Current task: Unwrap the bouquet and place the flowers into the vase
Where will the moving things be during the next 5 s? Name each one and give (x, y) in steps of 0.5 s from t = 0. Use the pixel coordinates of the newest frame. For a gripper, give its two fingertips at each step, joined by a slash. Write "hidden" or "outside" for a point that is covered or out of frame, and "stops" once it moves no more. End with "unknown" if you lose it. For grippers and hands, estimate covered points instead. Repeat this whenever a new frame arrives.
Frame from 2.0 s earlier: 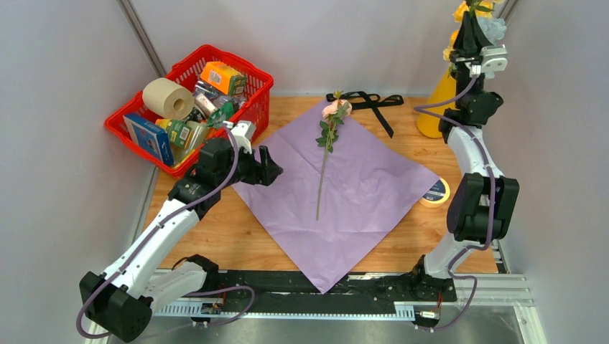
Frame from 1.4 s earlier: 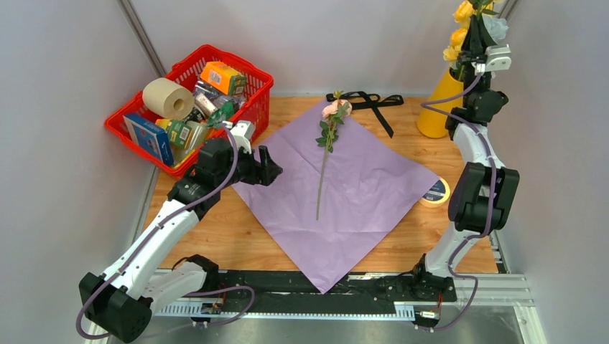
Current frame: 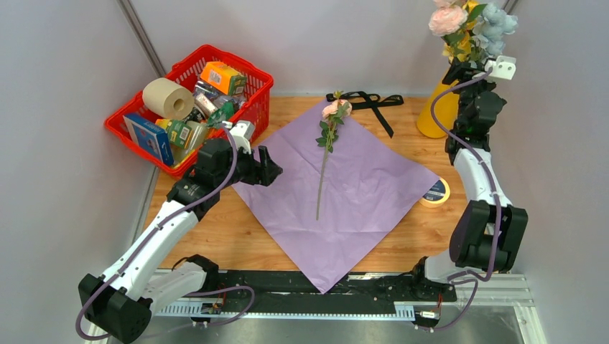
pink rose stem: (455, 34) (427, 28) (415, 24) (418, 17) (452, 21) (465, 24) (468, 27) stops
robot's right gripper: (457, 58)/(480, 63) (432, 60)/(457, 60) (404, 34)/(434, 19) (426, 20)/(437, 16) (456, 21)/(457, 21) (464, 22)/(466, 22) (459, 21)/(460, 21) (465, 26)/(466, 26) (471, 22)/(472, 22) (468, 22)/(469, 22) (466, 28)/(468, 28)

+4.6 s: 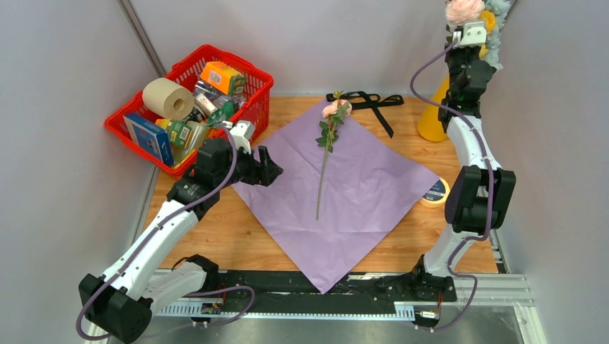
pink rose stem: (463, 30) (467, 31) (471, 29) (472, 30) (474, 33) (471, 37) (469, 37) (467, 37) (456, 44) (449, 49) (447, 50)
robot's right gripper: (463, 26)/(464, 26) (468, 27)/(469, 27) (473, 20)/(474, 20) (474, 20)/(476, 20) (475, 33)/(476, 33) (467, 44)/(486, 44) (461, 44)/(494, 43) (468, 54)/(488, 54) (460, 65)/(480, 66) (456, 76)/(492, 79) (440, 107)/(471, 115)

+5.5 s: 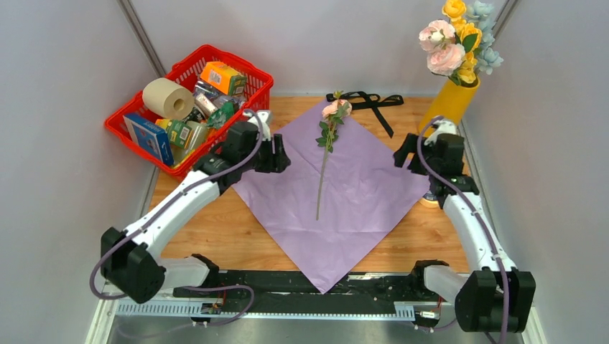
peach rose stem with bud: (330, 143) (330, 143) (330, 143) (330, 143) (331, 144) (331, 148) (331, 154) (332, 160) (334, 156) (377, 118) (459, 87)
robot's left gripper: (275, 161)/(290, 162) (308, 165)/(319, 167) (313, 171)/(323, 172) (317, 172)/(326, 173) (323, 171)/(323, 171) (319, 169)/(319, 169) (315, 181)/(315, 181) (315, 186)/(315, 186) (315, 186)/(315, 186) (306, 179)/(320, 184) (295, 159)/(312, 168)
robot's right gripper: (394, 154)/(417, 159) (373, 179)/(397, 180) (376, 177)/(401, 182) (377, 177)/(401, 182) (374, 177)/(398, 181) (363, 173)/(383, 176) (347, 163)/(359, 170) (327, 162)/(335, 169) (326, 156)/(329, 159) (354, 129)/(355, 129) (431, 113)/(431, 113)

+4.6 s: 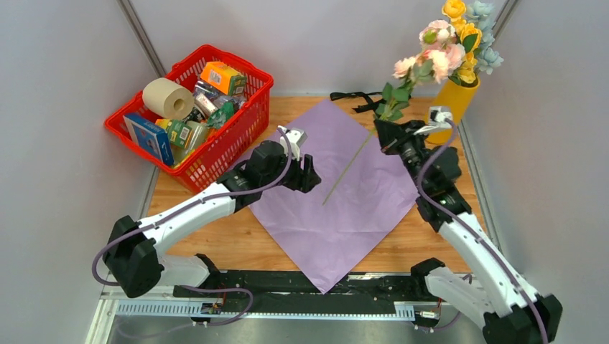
peach rose stem with bud: (395, 103) (486, 81) (508, 57) (529, 34) (545, 15) (532, 17) (518, 20) (505, 34) (498, 47) (502, 53) (508, 62)
robot's left gripper: (306, 173)/(320, 180) (284, 154)/(302, 164) (251, 157)/(271, 164) (247, 154)/(268, 161) stops
robot's right gripper: (376, 120)/(376, 120) (445, 107)/(445, 107) (478, 71)/(479, 71) (547, 36)/(547, 36) outside (535, 0)/(536, 0) (515, 22)/(516, 22) (486, 57)/(486, 57) (473, 71)/(484, 73) (468, 73)/(500, 84) (424, 125)/(453, 131)

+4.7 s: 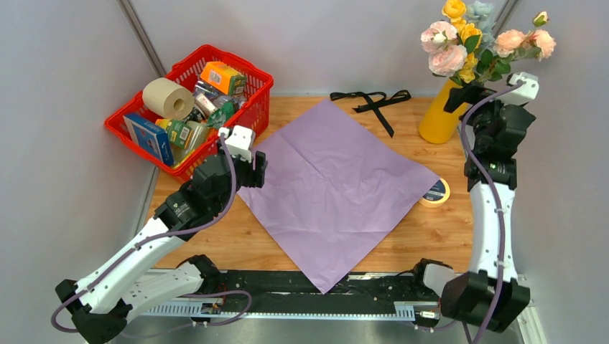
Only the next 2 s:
robot's right gripper: (452, 89)/(484, 98) (395, 149)/(420, 150) (370, 175)/(391, 169) (374, 177)/(396, 168) (375, 175)/(397, 168)

